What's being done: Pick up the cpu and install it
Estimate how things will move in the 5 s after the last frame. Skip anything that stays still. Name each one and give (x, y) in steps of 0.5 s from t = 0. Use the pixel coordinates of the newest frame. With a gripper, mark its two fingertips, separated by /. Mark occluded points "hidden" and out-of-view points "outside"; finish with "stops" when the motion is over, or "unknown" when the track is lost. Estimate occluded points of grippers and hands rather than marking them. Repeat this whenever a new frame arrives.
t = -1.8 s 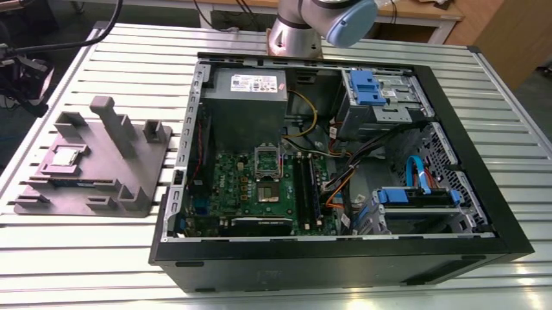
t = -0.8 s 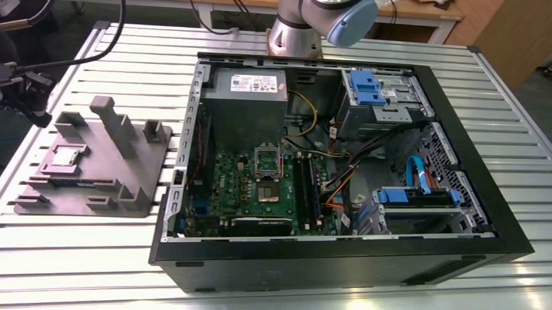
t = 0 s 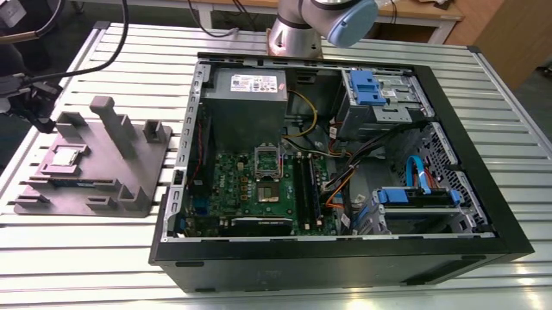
gripper: (51, 137)/(51, 137) (54, 140)/(53, 140) (55, 143)/(55, 143) (56, 145)/(56, 145) (57, 147)/(56, 147) (57, 147)/(56, 147) (56, 148)/(56, 148) (57, 150)/(57, 150) stops

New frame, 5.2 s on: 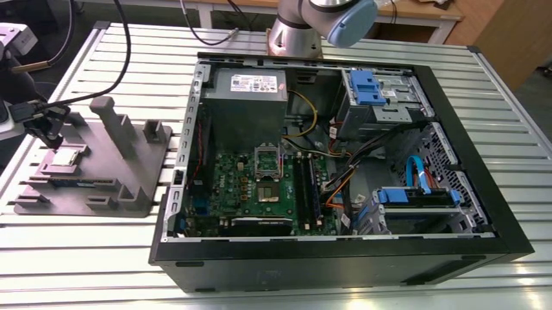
gripper: (59, 152)/(59, 152) (64, 153)/(55, 152) (69, 153)/(49, 152) (71, 153)/(46, 151) (73, 155)/(49, 154) (76, 158)/(51, 157) (78, 161)/(54, 159) stops

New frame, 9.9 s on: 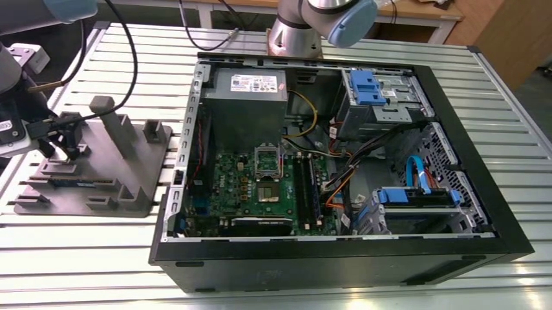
silver CPU chip: (61, 153) (60, 152) (58, 150) (56, 148) (55, 147) (53, 145) (51, 143) (49, 141) stops
gripper: (77, 163)/(56, 162) (76, 163)/(56, 162) (76, 163)/(56, 162) (75, 161)/(54, 160) (72, 157)/(50, 156) (68, 154)/(47, 152) (65, 150)/(43, 149) stops

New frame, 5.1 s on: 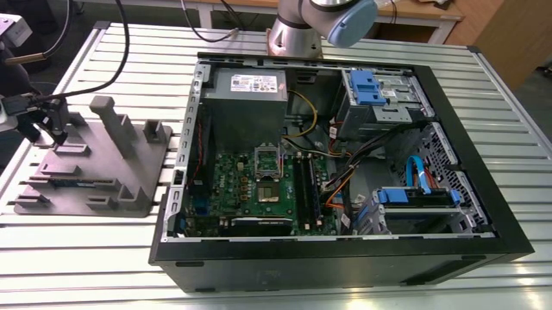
silver CPU chip: (47, 139) (45, 138) (43, 136) (40, 133) (37, 130) (34, 127) (30, 123) (26, 119) (22, 115) (19, 111) (16, 108)
gripper: (63, 148)/(41, 147) (63, 148)/(40, 146) (62, 146)/(39, 145) (59, 143)/(36, 142) (57, 141)/(34, 139) (54, 137)/(30, 136) (51, 134)/(27, 132) (47, 129)/(22, 128) (44, 126)/(19, 124) (41, 123)/(16, 121) (38, 119)/(12, 117)

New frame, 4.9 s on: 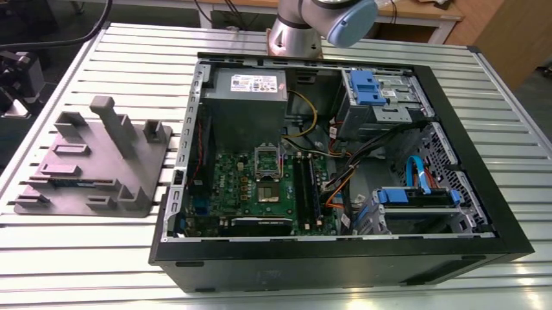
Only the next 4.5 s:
silver CPU chip: (16, 108) (13, 105) (9, 101) (6, 97) (4, 95) (3, 93) (2, 91) stops
gripper: (38, 120)/(13, 118) (35, 116)/(9, 114) (32, 112)/(5, 111) (28, 109)/(2, 107) (26, 106)/outside (25, 105)/outside (24, 103)/outside stops

